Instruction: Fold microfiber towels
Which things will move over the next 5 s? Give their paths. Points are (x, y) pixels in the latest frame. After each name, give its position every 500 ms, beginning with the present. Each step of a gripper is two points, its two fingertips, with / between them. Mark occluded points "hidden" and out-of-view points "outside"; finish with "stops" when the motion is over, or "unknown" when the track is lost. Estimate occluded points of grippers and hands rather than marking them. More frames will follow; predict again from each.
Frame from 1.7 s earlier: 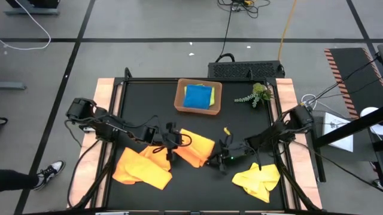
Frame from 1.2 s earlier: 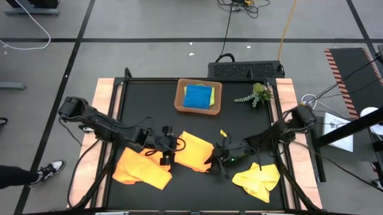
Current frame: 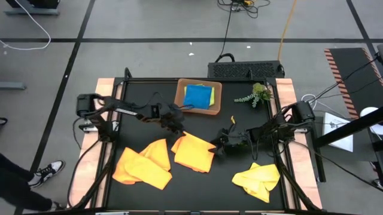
folded orange towel: (194, 152) (194, 152) (197, 147) (201, 120) (200, 103) (199, 98) (204, 96) stops
left gripper: (186, 134)/(179, 137) (187, 134)/(181, 138) (187, 132)/(185, 134) (185, 110)/(185, 111) (184, 91)/(183, 93) (184, 85)/(183, 87) (184, 85)/(181, 94) (179, 82)/(175, 88) (159, 75)/(159, 80) (155, 73)/(156, 78) (155, 73)/(156, 78)
right gripper: (209, 142)/(208, 150) (212, 145)/(210, 150) (214, 142)/(212, 144) (217, 116)/(216, 118) (216, 96)/(215, 98) (214, 90)/(214, 91) (216, 91)/(217, 103) (225, 89)/(227, 102) (225, 89)/(223, 99) (223, 91)/(221, 100) (222, 95)/(219, 104)

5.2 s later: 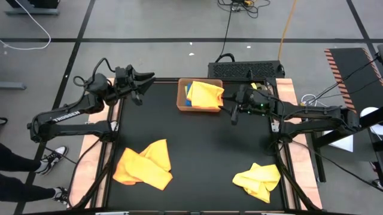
orange microfiber towel: (144, 165) (144, 165) (144, 165) (144, 165) (144, 165) (144, 165) (144, 165) (144, 165) (144, 165) (145, 165) (158, 163)
left gripper: (155, 73)/(156, 78) (159, 89)/(160, 94) (166, 129)/(166, 135) (165, 154)/(164, 160) (166, 161)/(166, 168) (170, 169)/(166, 174) (173, 174)/(166, 179) (173, 176)/(166, 181) (171, 177)/(168, 180) (175, 177)/(173, 178) (184, 160)/(184, 162)
right gripper: (221, 97)/(218, 106) (221, 100)/(218, 110) (220, 100)/(218, 110) (220, 101)/(218, 110) (220, 102)/(218, 111) (220, 102)/(218, 111) (220, 102)/(218, 111) (220, 102)/(218, 111) (220, 102)/(218, 111) (219, 103)/(218, 111) (211, 115)/(211, 124)

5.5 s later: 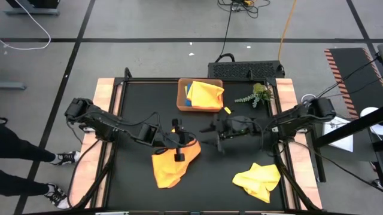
left gripper: (195, 139)/(195, 140) (196, 139)/(196, 140) (196, 138)/(196, 141) (193, 136)/(193, 142) (184, 137)/(184, 144) (173, 144)/(172, 152) (163, 151)/(161, 160) (161, 152)/(159, 166) (161, 153)/(160, 167) stops
right gripper: (200, 131)/(201, 142) (196, 134)/(198, 142) (194, 137)/(196, 142) stops

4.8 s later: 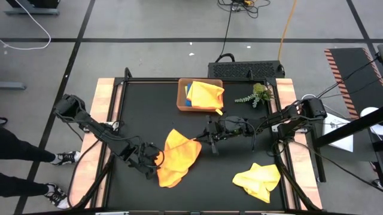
orange microfiber towel: (177, 158) (177, 158) (177, 158) (177, 158) (176, 157) (175, 156) (175, 156) (175, 156) (177, 157) (185, 143) (191, 137)
left gripper: (161, 154)/(161, 168) (161, 156)/(162, 168) (160, 157)/(161, 169) (159, 157)/(161, 169) (157, 154)/(159, 164) (157, 149)/(156, 158) (158, 149)/(155, 156) (156, 150)/(155, 153) (160, 153)/(159, 155) (165, 136)/(165, 137) (164, 129)/(163, 131)
right gripper: (193, 139)/(194, 140) (193, 139)/(194, 140) (193, 140)/(194, 141) (193, 140)/(194, 141) (193, 140)/(194, 141) (193, 140)/(194, 141) (193, 140)/(194, 141) (193, 140)/(194, 141) (195, 137)/(196, 139) (208, 131)/(209, 133) (216, 132)/(217, 133)

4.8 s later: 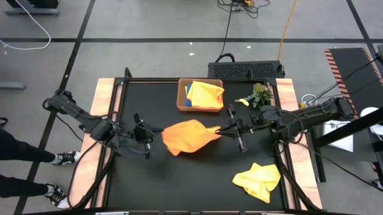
orange microfiber towel: (189, 137) (193, 137) (196, 152) (194, 149) (192, 147) (191, 146) (193, 150) (194, 155) (198, 168) (194, 165) (192, 150)
left gripper: (164, 130)/(163, 131) (164, 128)/(163, 130) (162, 150)/(162, 152) (160, 143)/(160, 144) (158, 135)/(158, 137) (158, 132)/(157, 134) (162, 143)/(161, 145) (166, 155)/(165, 157) (159, 163)/(159, 165) (156, 142)/(155, 144) (164, 128)/(163, 129)
right gripper: (215, 131)/(215, 133) (218, 132)/(219, 134) (230, 152)/(231, 153) (227, 141)/(227, 143) (223, 130)/(223, 132) (220, 123)/(221, 125) (222, 134)/(223, 136) (224, 145)/(225, 147) (235, 155)/(237, 157) (226, 137)/(227, 139) (216, 122)/(217, 123)

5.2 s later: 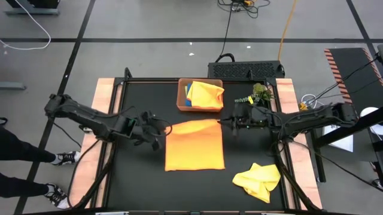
orange microfiber towel: (194, 146) (195, 150) (194, 153) stops
left gripper: (168, 128)/(168, 130) (169, 140)/(168, 142) (168, 147)/(167, 149) (167, 153)/(167, 155) (167, 159)/(166, 166) (173, 155)/(171, 163) (182, 146)/(182, 151) (187, 143)/(187, 149) (191, 142)/(192, 149) (195, 142)/(196, 149) (196, 141)/(197, 148)
right gripper: (217, 121)/(218, 122) (222, 141)/(223, 142) (223, 151)/(224, 153) (221, 156)/(222, 158) (223, 164)/(225, 168) (221, 156)/(223, 163) (215, 138)/(216, 146) (214, 134)/(214, 142) stops

